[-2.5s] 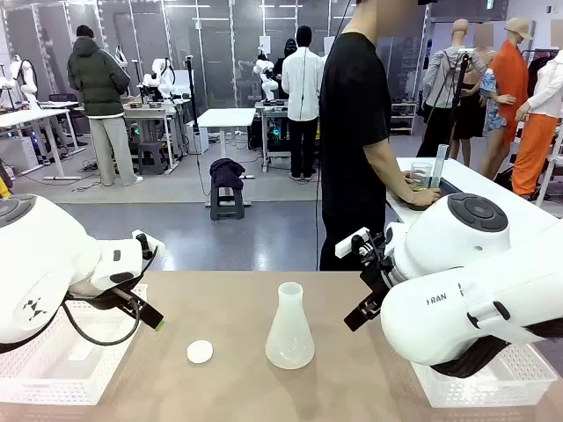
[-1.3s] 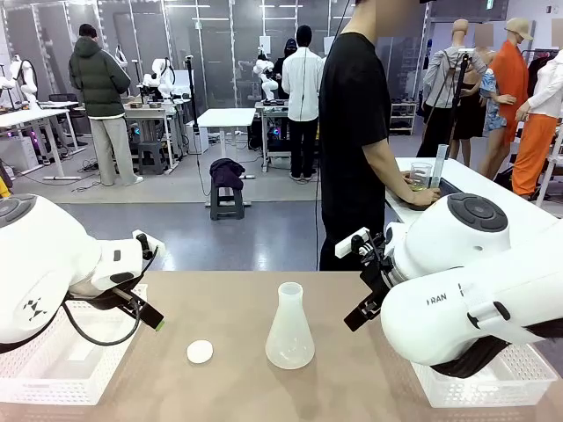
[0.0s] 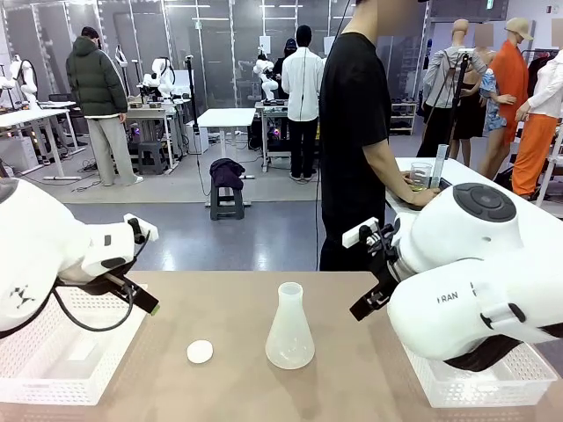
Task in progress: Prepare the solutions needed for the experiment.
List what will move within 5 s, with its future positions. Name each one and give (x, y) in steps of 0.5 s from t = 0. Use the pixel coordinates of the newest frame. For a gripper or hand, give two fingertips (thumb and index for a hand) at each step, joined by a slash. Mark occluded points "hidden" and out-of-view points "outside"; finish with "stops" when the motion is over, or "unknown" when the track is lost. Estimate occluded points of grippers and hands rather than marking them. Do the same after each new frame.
plastic graduated cylinder: (438, 170) (438, 170) hidden (438, 169) (435, 166) (424, 162) (398, 160) (353, 162) (298, 165) (277, 175) (264, 187)
clear measuring cup with handle: (421, 177) (421, 177) hidden hidden (416, 175) (417, 167) (410, 161) (386, 163) (342, 166) (328, 178) (322, 191)
hand on the left: (435, 189)/(441, 193) (435, 189)/(441, 193) (435, 189)/(441, 192) (434, 187)/(440, 190) (431, 180)/(439, 182) (420, 172)/(429, 175) (398, 167)/(406, 172) (352, 166)/(360, 171) (299, 166)/(304, 172) (280, 177)/(282, 183) (270, 190)/(269, 197)
hand on the right: (411, 173)/(416, 181) (411, 173)/(416, 181) (411, 173)/(416, 181) (410, 172)/(419, 177) (409, 169)/(423, 171) (407, 163)/(421, 164) (404, 156)/(418, 158) (380, 154)/(399, 158) (343, 155)/(357, 162) (332, 166)/(342, 174) (328, 180)/(334, 188)
robot's left gripper: (154, 312)/(126, 293) (155, 289)/(125, 271) (146, 243)/(123, 250) (140, 228)/(137, 253) (152, 214)/(161, 247) (160, 223)/(165, 253) stops
robot's right gripper: (389, 294)/(358, 315) (395, 253)/(355, 271) (395, 235)/(355, 223) (380, 231)/(367, 187) (369, 250)/(362, 203) (372, 253)/(363, 208) (382, 262)/(368, 221) (465, 271)/(435, 266) (485, 259)/(460, 267) (485, 259)/(465, 271) (462, 236)/(471, 262)

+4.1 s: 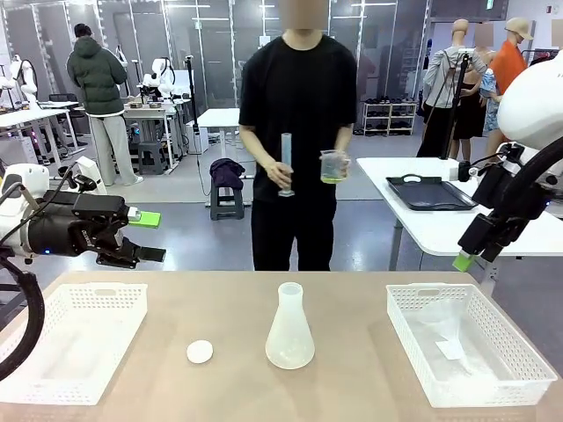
plastic graduated cylinder: (287, 165) (274, 177) (262, 189) (250, 200) (243, 209) (237, 215) (234, 217) (231, 219) (234, 222) (240, 225) (237, 227)
clear measuring cup with handle: (333, 167) (327, 181) (321, 194) (315, 206) (309, 212) (306, 215) (306, 213) (307, 211) (308, 216) (314, 224) (310, 226)
hand on the left: (288, 166)/(293, 172) (278, 180)/(280, 186) (268, 193)/(267, 199) (258, 206)/(255, 212) (252, 215)/(248, 222) (247, 221)/(242, 228) (244, 223)/(239, 230) (241, 225)/(236, 231) (244, 228)/(239, 235) (251, 232)/(246, 239) (248, 234)/(243, 240)
hand on the right: (334, 156)/(347, 163) (331, 169)/(340, 177) (327, 183)/(333, 191) (323, 194)/(326, 203) (318, 199)/(321, 210) (314, 201)/(318, 213) (313, 199)/(319, 211) (313, 196)/(321, 210) (312, 200)/(321, 213) (318, 206)/(326, 221) (314, 209)/(323, 224)
robot's right gripper: (485, 260)/(459, 268) (481, 255)/(468, 272) (457, 236)/(470, 261) (451, 238)/(469, 262) (451, 241)/(468, 264) (443, 269)/(460, 290) (439, 288)/(458, 308) (438, 300)/(457, 318) (441, 315)/(453, 326) (447, 318)/(450, 321) (450, 317)/(452, 318)

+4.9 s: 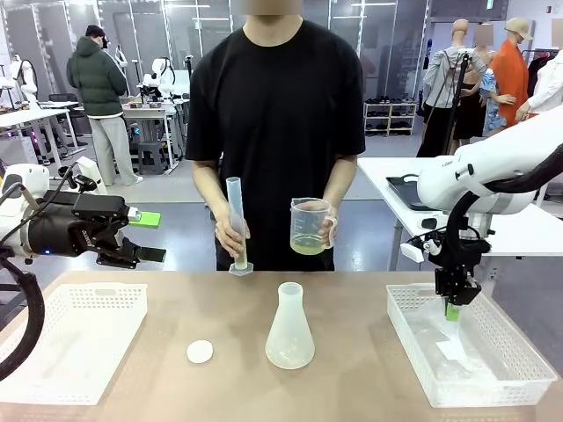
clear plastic funnel: (447, 324) (450, 288) (454, 251) (457, 222) (458, 222) (396, 206) (317, 203) (280, 210) (277, 222) (279, 223) (285, 228)
robot's right gripper: (450, 318)/(451, 319) (448, 294)/(450, 296) (463, 236)/(464, 238) (461, 222)/(462, 225) (463, 222)/(464, 225) (398, 207)/(399, 209) (322, 204)/(324, 207) (292, 220)/(295, 222) (290, 230)/(292, 233) (290, 231)/(293, 233) (299, 237)/(301, 239)

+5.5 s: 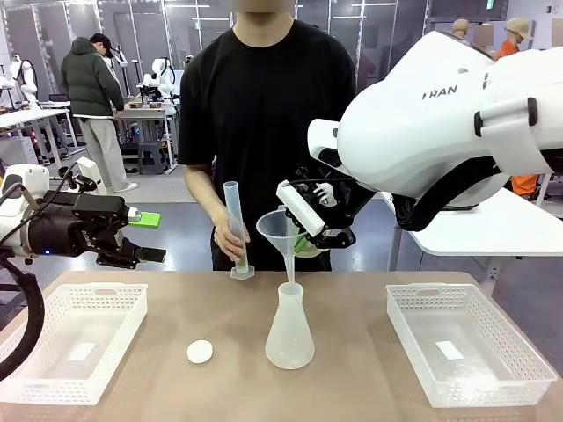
clear plastic funnel: (284, 236) (281, 244) (283, 251) (284, 259) (287, 278) stops
clear measuring cup with handle: (308, 229) (308, 229) (307, 229) (307, 229) (309, 229) (311, 229) (310, 230) (310, 230) (313, 231) (324, 233) (341, 235)
hand on the left: (248, 238)/(243, 245) (249, 239)/(243, 245) (248, 240)/(242, 246) (249, 240)/(243, 247) (250, 240)/(244, 247) (250, 240)/(244, 247) (249, 241)/(243, 248) (248, 241)/(243, 248) (246, 242)/(240, 249) (240, 239)/(235, 251) (230, 235)/(228, 255)
hand on the right: (310, 211)/(319, 228) (310, 211)/(319, 228) (309, 211)/(319, 228) (309, 211)/(319, 228) (311, 211)/(321, 228) (312, 211)/(322, 228) (312, 212)/(322, 228) (311, 212)/(322, 229) (314, 213)/(325, 229) (316, 220)/(337, 230) (318, 231)/(354, 232)
robot's right gripper: (295, 244)/(297, 247) (292, 252)/(294, 255) (293, 258)/(295, 260) (293, 267)/(295, 270) (291, 268)/(302, 284) (292, 266)/(304, 284) (291, 266)/(304, 284) (289, 262)/(301, 280) (289, 234)/(303, 254) (340, 222)/(347, 246) (394, 225)/(388, 241)

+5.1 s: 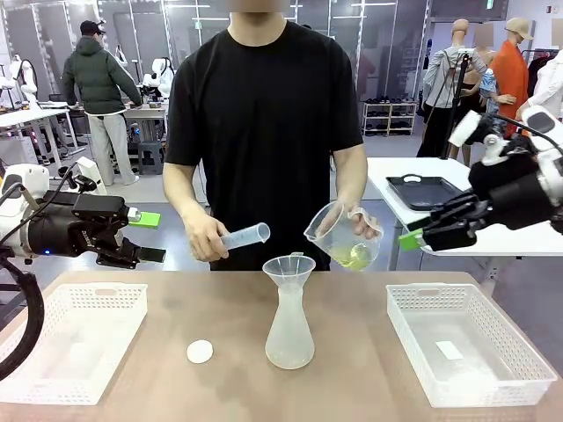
plastic graduated cylinder: (234, 240) (232, 240) (229, 239) (227, 239) (226, 238) (226, 238) (227, 235) (228, 233) stops
clear measuring cup with handle: (345, 236) (343, 237) (341, 238) (340, 239) (340, 241) (340, 241) (336, 240) (332, 239) (324, 238) (325, 236) (328, 231)
hand on the left: (228, 234)/(227, 256) (230, 233)/(226, 255) (233, 233)/(225, 254) (235, 232)/(224, 253) (234, 231)/(224, 252) (234, 231)/(223, 251) (236, 229)/(223, 248) (238, 226)/(224, 245) (240, 222)/(224, 241) (241, 221)/(226, 239) (238, 225)/(226, 239)
hand on the right: (318, 233)/(357, 232) (321, 229)/(352, 232) (323, 224)/(347, 231) (325, 220)/(341, 230) (325, 221)/(340, 232) (324, 221)/(337, 232) (318, 220)/(331, 230) (312, 219)/(324, 227) (301, 219)/(313, 227) (303, 217)/(315, 225) (308, 215)/(327, 223)
robot's right gripper: (405, 228)/(398, 241) (413, 231)/(407, 243) (424, 224)/(417, 225) (426, 235)/(424, 222) (424, 245)/(421, 229) (424, 245)/(421, 229) (424, 245)/(421, 229) (425, 245)/(421, 229) (425, 245)/(421, 229) (430, 250)/(425, 221) (432, 253)/(426, 219)

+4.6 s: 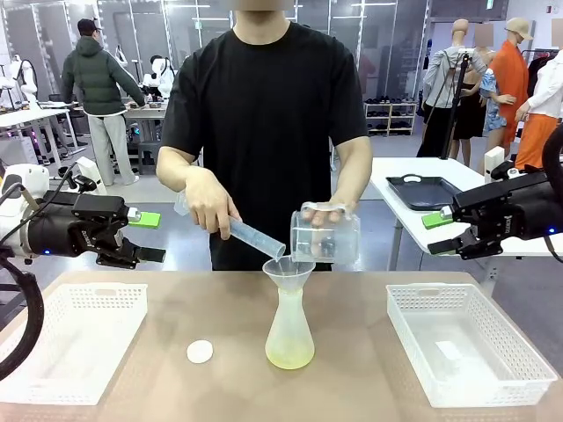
plastic graduated cylinder: (231, 228) (228, 229) (225, 231) (257, 225) (298, 218) (372, 233) (412, 271) (418, 280) stops
clear measuring cup with handle: (325, 236) (329, 230) (333, 224) (362, 224) (397, 227) (449, 261) (457, 293) (455, 300) stops
hand on the left: (241, 221)/(226, 239) (237, 226)/(226, 238) (232, 231)/(225, 238) (262, 225)/(261, 234) (301, 216)/(305, 229) (372, 226)/(378, 236) (412, 260)/(418, 272) (365, 261)/(375, 270) (298, 255)/(306, 260) (233, 260)/(228, 267) (209, 269)/(204, 279)
hand on the right: (304, 216)/(317, 225) (308, 214)/(329, 223) (312, 212)/(342, 220) (342, 214)/(371, 220) (377, 217)/(404, 221) (424, 249)/(454, 253) (431, 279)/(467, 280) (412, 264)/(439, 266) (377, 247)/(391, 251) (327, 256)/(330, 266) (326, 257)/(331, 269)
robot's right gripper: (431, 251)/(426, 220) (432, 253)/(426, 219) (433, 252)/(427, 219) (433, 252)/(427, 219) (433, 253)/(427, 219) (422, 244)/(410, 213) (400, 219)/(374, 193) (375, 224)/(342, 205) (363, 228)/(326, 214) (364, 228)/(327, 214) (357, 241)/(319, 228)

